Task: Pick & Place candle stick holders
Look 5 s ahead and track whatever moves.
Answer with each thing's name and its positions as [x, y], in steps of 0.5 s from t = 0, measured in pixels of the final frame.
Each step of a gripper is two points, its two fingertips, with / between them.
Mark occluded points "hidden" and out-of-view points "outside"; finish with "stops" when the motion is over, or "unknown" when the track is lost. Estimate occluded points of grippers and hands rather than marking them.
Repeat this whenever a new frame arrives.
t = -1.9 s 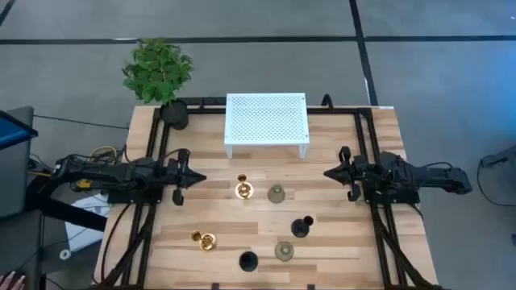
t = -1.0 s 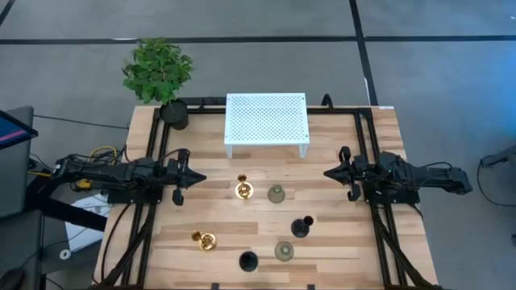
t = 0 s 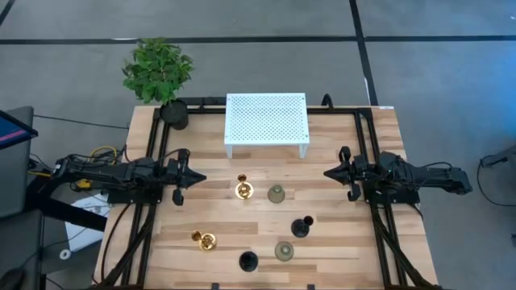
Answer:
robot's left gripper: [207, 177]/[207, 178] [207, 176]/[207, 177] [207, 176]/[207, 176] [207, 176]/[207, 176] [207, 172]/[207, 172] [221, 172]/[221, 172] [232, 186]/[232, 186] [236, 189]/[236, 189] [240, 182]/[241, 186] [246, 181]/[247, 192] [251, 183]/[251, 190]
robot's right gripper: [324, 173]/[324, 173] [324, 173]/[324, 173] [324, 173]/[324, 173] [324, 173]/[324, 173] [325, 166]/[325, 166] [323, 159]/[323, 159] [317, 151]/[317, 151] stops

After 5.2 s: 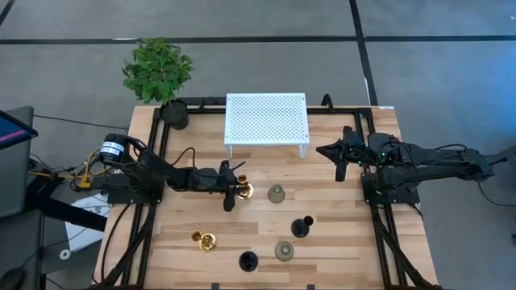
gold candlestick holder: [244, 188] [243, 191] [244, 171] [245, 134] [247, 97] [244, 94] [242, 95] stops
robot's left gripper: [251, 185]/[251, 188] [249, 188]/[249, 189] [247, 164]/[247, 165] [239, 107]/[239, 108] [249, 91]/[250, 91] [246, 88]/[247, 88] [243, 88]/[244, 89] [242, 88]/[244, 89] [241, 88]/[247, 91] [236, 92]/[245, 98] [233, 100]/[240, 107]

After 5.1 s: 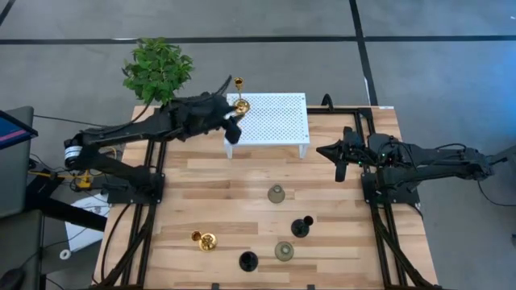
robot's left gripper: [236, 107]/[241, 114] [237, 147]/[237, 148] [212, 172]/[212, 172] [215, 179]/[215, 179] [217, 189]/[217, 190] [219, 187]/[219, 188] stops
robot's right gripper: [316, 149]/[316, 149] [316, 154]/[316, 154] [316, 158]/[316, 158] [308, 171]/[308, 171] [301, 189]/[301, 189] [301, 189]/[301, 189] [292, 192]/[292, 190] [282, 197]/[284, 185] [272, 195]/[275, 182] [270, 200]/[272, 187] [270, 196]/[271, 189]

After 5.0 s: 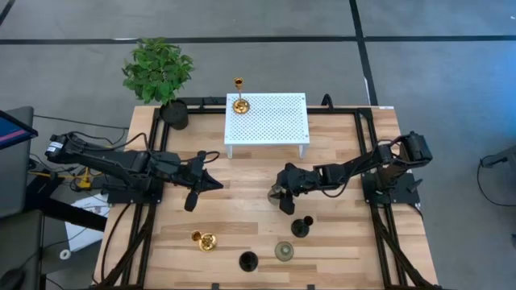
green glass candle holder: [276, 195] [273, 192] [277, 153] [286, 117] [290, 106] [294, 102] [295, 101] [293, 102] stops
robot's right gripper: [270, 196]/[271, 189] [266, 194]/[267, 187] [268, 154]/[270, 146] [281, 114]/[285, 108] [282, 102]/[286, 98] [287, 95]/[292, 91] [288, 96]/[293, 92] [287, 96]/[294, 92] [285, 90]/[292, 83] [286, 90]/[290, 84] [288, 105]/[288, 105]

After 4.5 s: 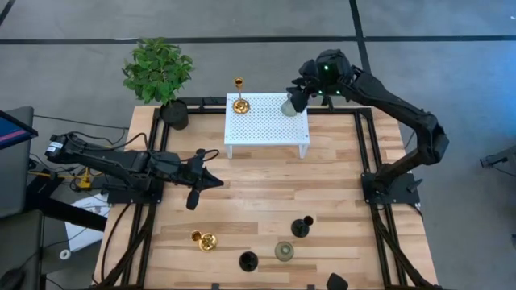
black candlestick holder: [302, 227] [302, 227] [302, 227] [302, 227] [302, 227] [302, 227] [302, 227] [302, 227] [302, 228] [302, 229] [294, 210]
robot's right gripper: [286, 90]/[290, 84] [288, 105]/[288, 105] [305, 109]/[305, 109] [325, 157]/[325, 157] [328, 197]/[328, 197] [329, 221]/[329, 221] [315, 238]/[315, 238] [310, 230]/[311, 222] [303, 233]/[304, 221] [299, 227]/[300, 223] [297, 217]/[297, 217]

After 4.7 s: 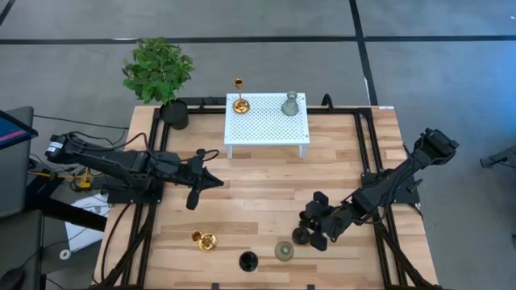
black candlestick holder: [302, 230] [289, 197] [277, 165] [267, 135] [266, 116] [265, 97] [266, 97] [268, 98] [265, 98] stops
robot's right gripper: [299, 225]/[300, 224] [294, 204]/[294, 204] [287, 164]/[287, 164] [262, 125]/[262, 125] [257, 97]/[257, 97] [261, 91]/[261, 91] [262, 89]/[262, 89] [263, 92]/[264, 91] [262, 92]/[263, 90] [263, 93]/[265, 90] [270, 103]/[273, 97]

